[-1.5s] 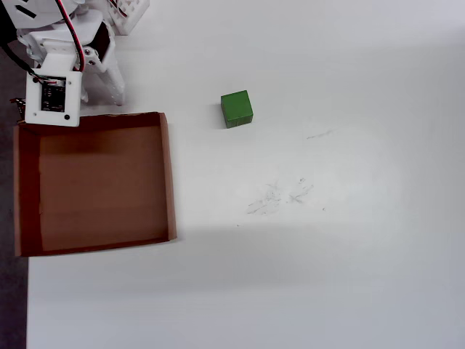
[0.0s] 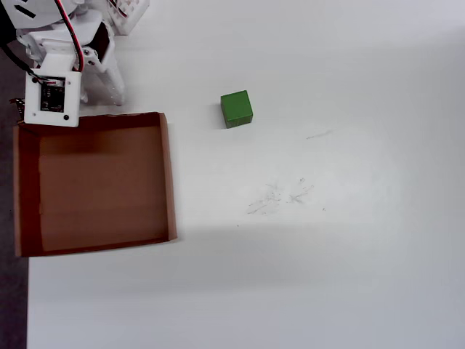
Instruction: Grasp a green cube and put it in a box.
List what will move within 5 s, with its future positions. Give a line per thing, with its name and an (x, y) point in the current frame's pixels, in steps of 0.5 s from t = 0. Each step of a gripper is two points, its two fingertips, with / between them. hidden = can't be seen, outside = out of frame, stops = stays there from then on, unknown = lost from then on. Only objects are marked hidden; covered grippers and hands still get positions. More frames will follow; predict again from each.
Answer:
green cube: (237, 109) (237, 109) (237, 109) (237, 109) (237, 109) (237, 109) (237, 109) (237, 109) (232, 111) (172, 130) (112, 149)
white robot gripper: (86, 102)/(121, 105) (125, 106)/(163, 105) (165, 110)/(204, 106) (204, 114)/(246, 107) (223, 115)/(267, 105) (219, 115)/(259, 103) (218, 114)/(256, 101) (220, 116)/(257, 103) (217, 116)/(246, 108) (158, 134)/(189, 129) (99, 153)/(132, 149)

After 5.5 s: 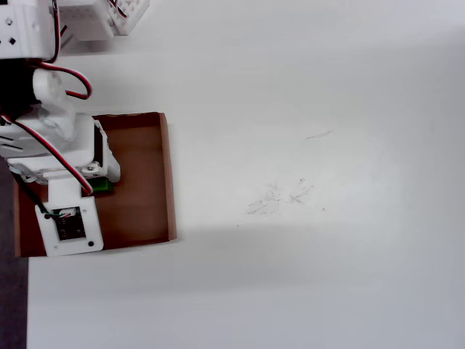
green cube: (95, 178) (106, 180) stops
white robot gripper: (82, 182)/(116, 180) (89, 177)/(127, 172) (66, 142)/(107, 136) (67, 106)/(103, 98) (74, 93)/(104, 84) (74, 97)/(105, 89) (74, 98)/(107, 92) (77, 101)/(110, 99) (80, 102)/(113, 102) stops

